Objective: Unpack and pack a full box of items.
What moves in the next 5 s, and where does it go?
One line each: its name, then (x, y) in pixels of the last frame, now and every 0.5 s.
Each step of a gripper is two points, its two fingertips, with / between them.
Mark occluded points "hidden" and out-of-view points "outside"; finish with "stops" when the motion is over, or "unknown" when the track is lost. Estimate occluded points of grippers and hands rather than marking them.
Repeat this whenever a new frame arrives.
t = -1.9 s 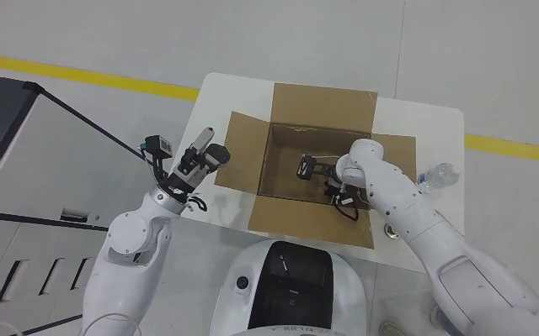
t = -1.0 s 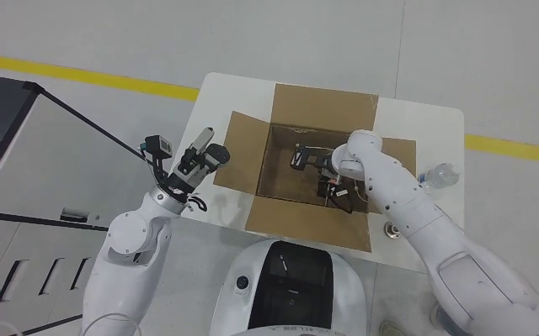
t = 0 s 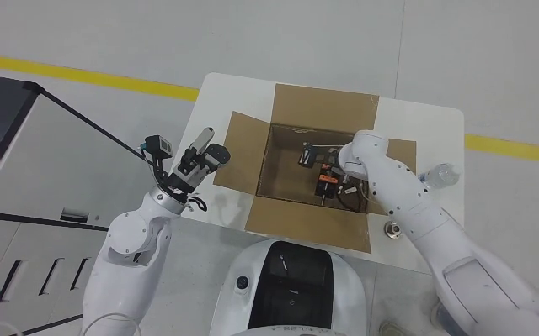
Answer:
black and orange vise: (327, 184) (324, 183) (320, 183) (316, 177) (319, 170) (343, 155) (358, 144) (401, 154) (420, 198) (436, 244) (430, 259)
right gripper: (327, 171)/(334, 156) (323, 171)/(331, 158) (320, 171)/(328, 160) (315, 165)/(324, 156) (319, 158)/(327, 149) (350, 144)/(359, 134) (369, 134)/(380, 122) (416, 147)/(431, 136) (437, 196)/(450, 185) (453, 244)/(464, 236) (445, 260)/(455, 254)

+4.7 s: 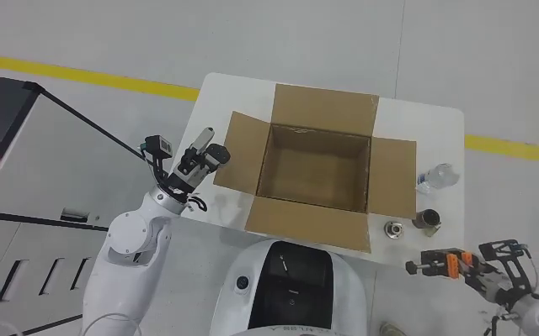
black and orange vise: (441, 263) (422, 256) (416, 253) (412, 250) stops
right gripper: (458, 263)/(467, 256) (436, 258)/(447, 253) (430, 255)/(442, 250) (433, 250)/(450, 246) (450, 240)/(478, 238) (486, 210)/(522, 199) (514, 195)/(537, 187) (477, 200)/(514, 198) (462, 202)/(504, 202) stops

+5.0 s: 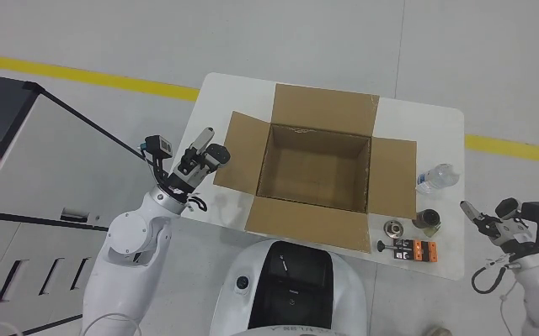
left gripper: (211, 129)/(227, 152) (211, 129)/(227, 152) (211, 129)/(227, 152) (215, 132)/(225, 147) (219, 135)/(224, 143) (212, 130)/(226, 150) (206, 127)/(223, 151) (184, 123)/(207, 146) (168, 129)/(194, 151) stops
right gripper: (462, 202)/(504, 202) (462, 202)/(504, 202) (462, 202)/(504, 202) (462, 201)/(490, 201) (462, 200)/(476, 199) (452, 204)/(484, 202) (445, 205)/(482, 202) (431, 204)/(468, 200) (436, 195)/(480, 196) (426, 182)/(466, 191) (419, 173)/(454, 181)

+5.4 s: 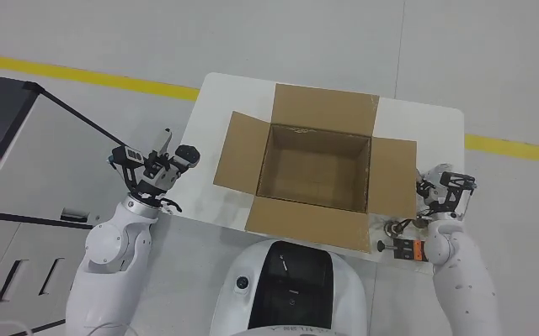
clear plastic water bottle: (437, 177) (438, 171) (490, 143) (417, 149) (350, 157) (340, 157) (328, 159) (314, 163) (297, 171) (282, 171) (280, 171)
right gripper: (417, 171)/(448, 178) (423, 166)/(446, 174) (479, 138)/(498, 141) (408, 146)/(422, 146) (341, 159)/(353, 156) (330, 159)/(342, 157) (319, 161)/(330, 161) (305, 164)/(315, 165) (287, 169)/(297, 170) (283, 165)/(296, 171) (291, 153)/(308, 159)

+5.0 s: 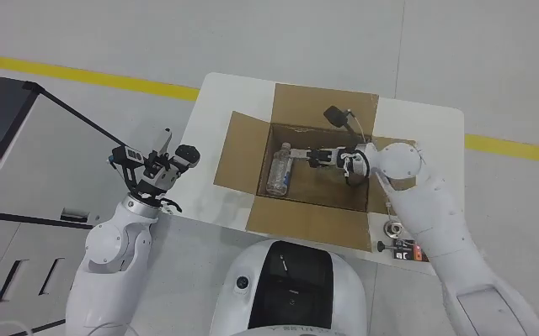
round metal flange: (393, 229) (393, 229) (393, 229) (393, 229) (393, 229) (393, 229) (393, 229) (393, 229) (393, 225) (392, 220) (392, 218)
right gripper: (291, 153)/(308, 159) (414, 142)/(458, 135) (428, 231)/(471, 241) (443, 244)/(483, 252) (436, 244)/(463, 251) (434, 247)/(457, 252) (431, 249)/(452, 252) (425, 248)/(443, 251) (422, 248)/(438, 251) (420, 249)/(433, 251) (429, 253)/(440, 253)

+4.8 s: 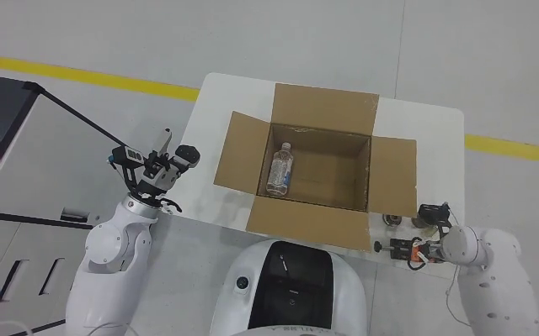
black and orange vise: (407, 249) (429, 254) (434, 228) (361, 177) (364, 176) (358, 171) (345, 169) (335, 183) (329, 193) stops
right gripper: (419, 249)/(430, 251) (446, 254)/(457, 251) (454, 231)/(465, 221) (377, 179)/(388, 172) (381, 178)/(391, 171) (375, 172)/(385, 166) (361, 168)/(370, 163) (347, 180)/(356, 176) (338, 187)/(349, 185) (336, 173)/(354, 173) (337, 150)/(359, 154)

